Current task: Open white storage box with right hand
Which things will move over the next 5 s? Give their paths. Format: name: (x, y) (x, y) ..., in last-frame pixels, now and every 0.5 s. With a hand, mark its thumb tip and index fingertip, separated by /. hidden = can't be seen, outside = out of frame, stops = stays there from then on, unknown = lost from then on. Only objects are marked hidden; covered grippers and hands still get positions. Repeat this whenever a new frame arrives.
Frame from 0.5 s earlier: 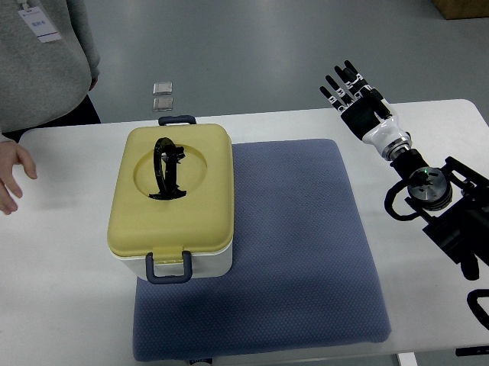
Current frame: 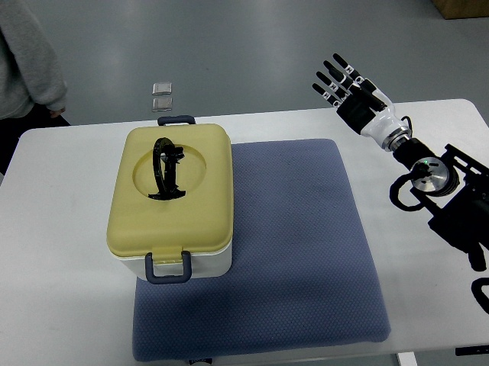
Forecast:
yellow box lid with black handle: (173, 191) (173, 191) (173, 191) (173, 191) (173, 191) (173, 191) (173, 191) (187, 163) (205, 129) (281, 117) (365, 151)
black and white robot hand: (357, 82)/(335, 55) (297, 112)/(259, 73) (237, 141)/(183, 92) (204, 173)/(144, 121) (186, 187)/(126, 134) (175, 180)/(117, 128) (172, 175)/(119, 131) (194, 138)/(151, 108) (221, 91)/(192, 79) (294, 78)/(272, 75) (371, 124)/(350, 120)

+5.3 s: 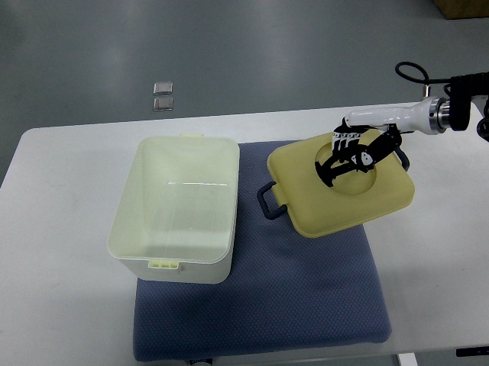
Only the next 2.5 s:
yellow box lid with black handle: (341, 184) (311, 218) (309, 228) (307, 236) stops
black and white robot hand: (355, 160)/(335, 157) (306, 189)/(287, 187) (318, 184)/(291, 155) (326, 164)/(297, 112) (343, 56)/(325, 5) (348, 69)/(332, 41)

